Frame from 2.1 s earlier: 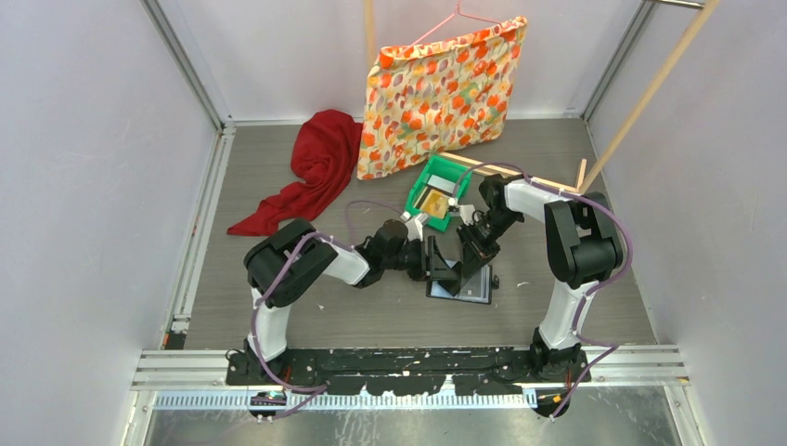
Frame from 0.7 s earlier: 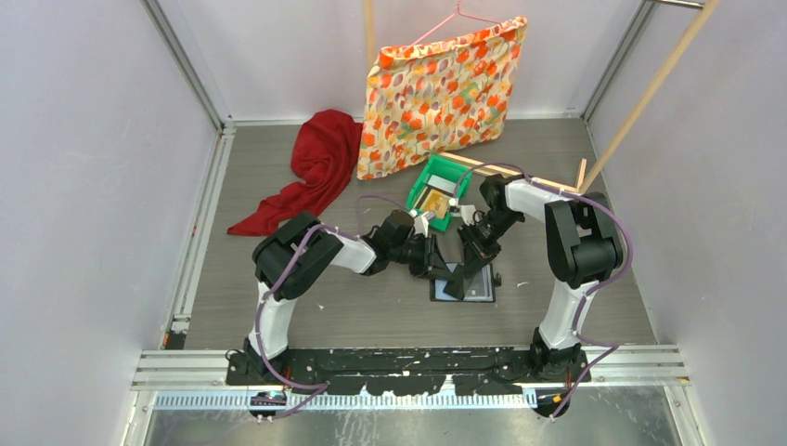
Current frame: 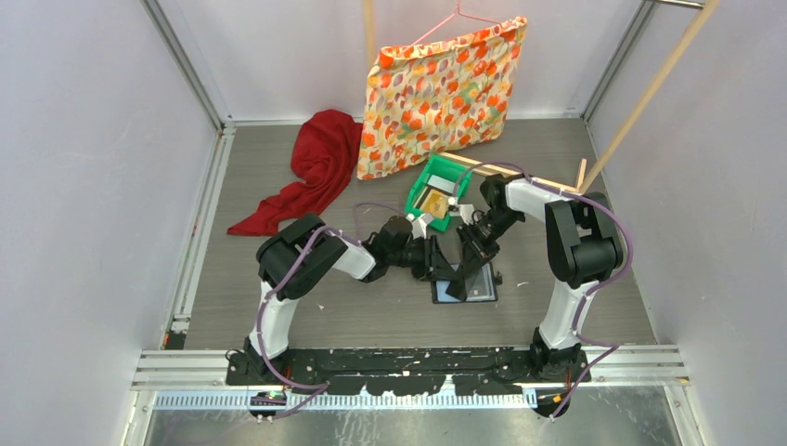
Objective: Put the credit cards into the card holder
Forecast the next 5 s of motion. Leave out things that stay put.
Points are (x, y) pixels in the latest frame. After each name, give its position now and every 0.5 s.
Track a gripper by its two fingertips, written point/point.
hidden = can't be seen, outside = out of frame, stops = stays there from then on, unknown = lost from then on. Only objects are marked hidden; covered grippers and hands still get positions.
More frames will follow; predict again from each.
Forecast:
robot's right gripper: (464, 275)/(466, 275) (473, 267)/(475, 266) (475, 280)/(477, 279) (476, 281)/(478, 279) (475, 274)/(478, 272) (475, 269)/(478, 267) (476, 268)/(479, 266) (476, 267)/(480, 265) (476, 268)/(480, 266) (477, 268)/(481, 266) (489, 262)/(499, 257)

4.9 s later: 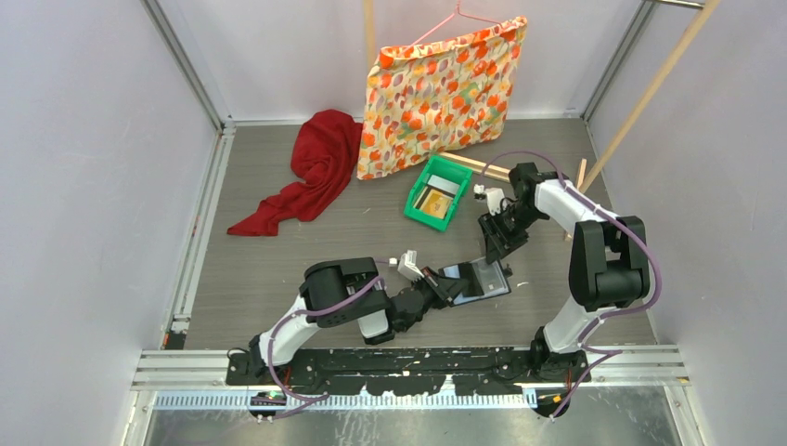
robot's left gripper: (467, 280)/(468, 280) (469, 279)/(469, 278) (469, 278)/(469, 278) (478, 280)/(480, 279) (474, 283)/(482, 276) (469, 286)/(483, 277) (470, 285)/(487, 278) (472, 285)/(492, 279) (475, 282)/(498, 278) (467, 276)/(496, 275) (416, 269)/(448, 278)

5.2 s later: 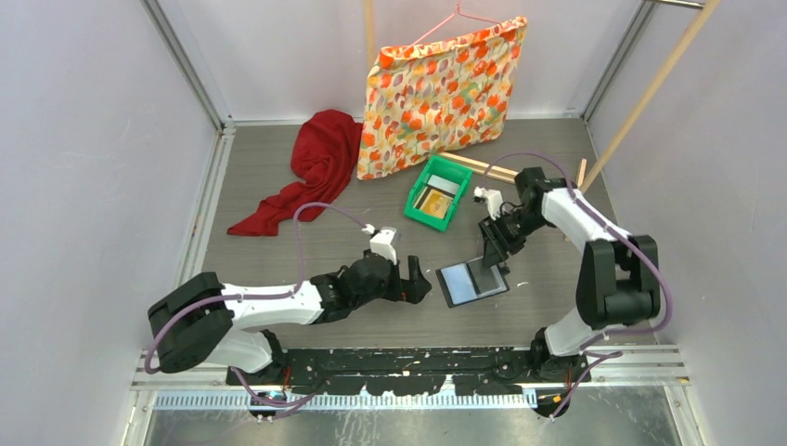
black card holder wallet: (472, 281) (473, 281) (474, 281) (475, 281) (475, 281) (475, 281) (476, 280) (470, 279) (450, 272) (464, 274) (472, 275)
black credit card: (483, 277) (483, 277) (483, 277) (483, 277) (483, 277) (483, 277) (483, 277) (476, 276) (451, 272) (464, 272) hidden
robot's left gripper: (400, 278)/(430, 285) (429, 292)/(452, 288) (444, 291)/(467, 284) (449, 287)/(464, 283) (451, 285)/(467, 281) (451, 284)/(468, 280) (450, 281)/(466, 276) (445, 284)/(446, 284) (431, 269)/(433, 269) (449, 271)/(460, 272) (469, 273)/(482, 273)

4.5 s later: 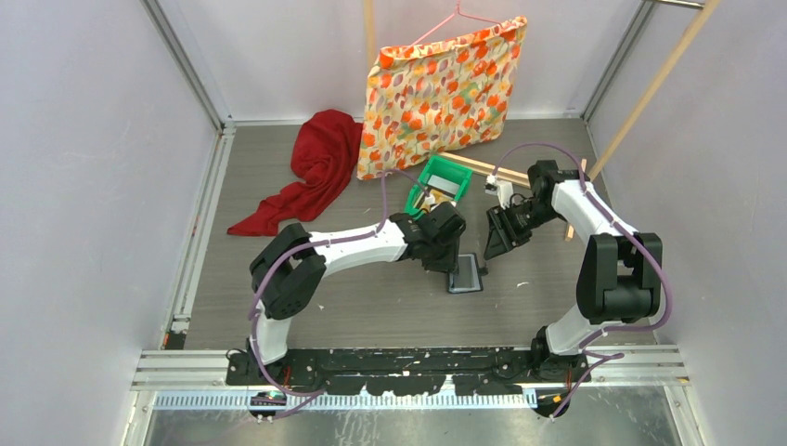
robot's left gripper: (448, 271)/(458, 272) (468, 273)/(482, 273) (478, 272)/(487, 271) (475, 264)/(483, 263) (448, 234)/(471, 255) (438, 249)/(457, 264) (451, 251)/(466, 263) (460, 260)/(462, 262) stops
robot's right gripper: (486, 257)/(494, 253) (490, 254)/(499, 251) (485, 254)/(489, 253) (480, 262)/(482, 262) (479, 263)/(481, 263) (479, 263)/(481, 263) (473, 267)/(475, 266) (472, 267)/(475, 266) (481, 259)/(487, 254) (482, 268)/(489, 262) (479, 268)/(485, 264)

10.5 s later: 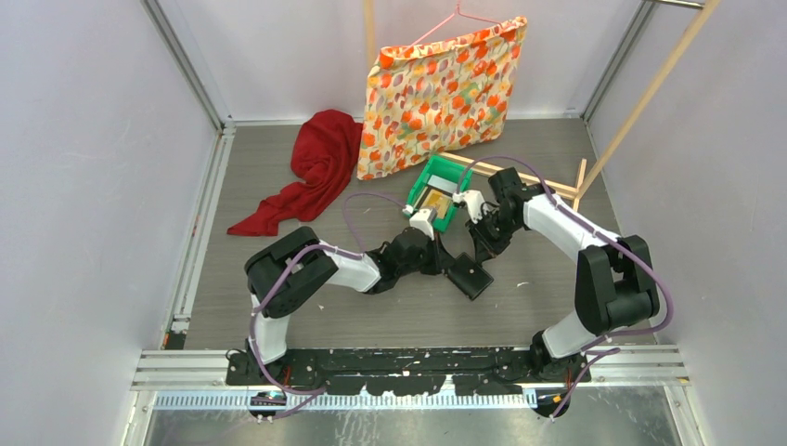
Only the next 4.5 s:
robot's right gripper: (478, 260)/(478, 260) (471, 269)/(471, 269) (470, 270)/(470, 270) stops

